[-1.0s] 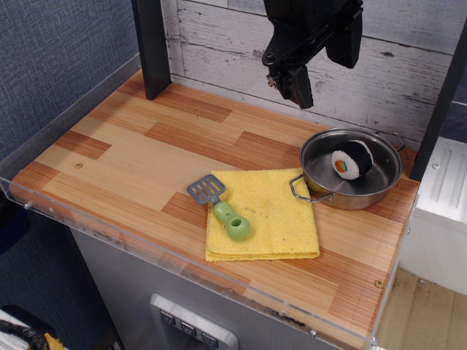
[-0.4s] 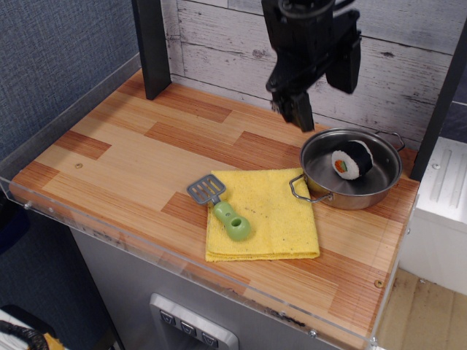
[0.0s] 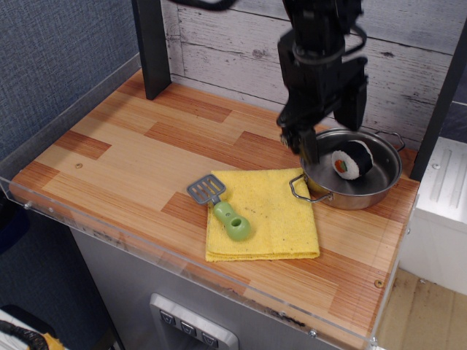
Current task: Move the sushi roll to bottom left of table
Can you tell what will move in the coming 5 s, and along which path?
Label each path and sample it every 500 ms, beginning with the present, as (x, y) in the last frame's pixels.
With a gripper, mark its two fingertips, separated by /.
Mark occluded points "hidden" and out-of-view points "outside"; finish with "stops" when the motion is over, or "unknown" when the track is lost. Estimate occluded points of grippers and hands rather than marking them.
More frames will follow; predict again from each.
sushi roll: (352, 160) (352, 160) (352, 161) (353, 154) (357, 142) (353, 86) (282, 61) (190, 74) (135, 109) (114, 130) (107, 148)
black robot gripper: (311, 162)/(353, 130) (333, 169)/(372, 140) (341, 178)/(373, 154) (346, 173)/(370, 154) (352, 159)/(370, 145) (346, 110)/(366, 92) (277, 84)/(294, 68) (188, 97)/(203, 78) (136, 131)/(149, 112) (118, 149)/(128, 132) (112, 166)/(121, 143)

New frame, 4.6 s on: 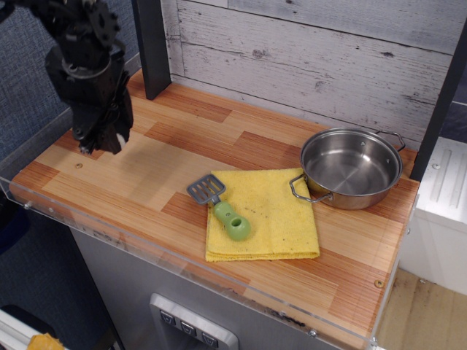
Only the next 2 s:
sushi roll: (110, 134) (106, 151) (103, 162) stops
black robot gripper: (114, 152)/(123, 136) (112, 169)/(121, 145) (107, 174)/(118, 143) (97, 160)/(115, 124) (108, 115)/(123, 73)

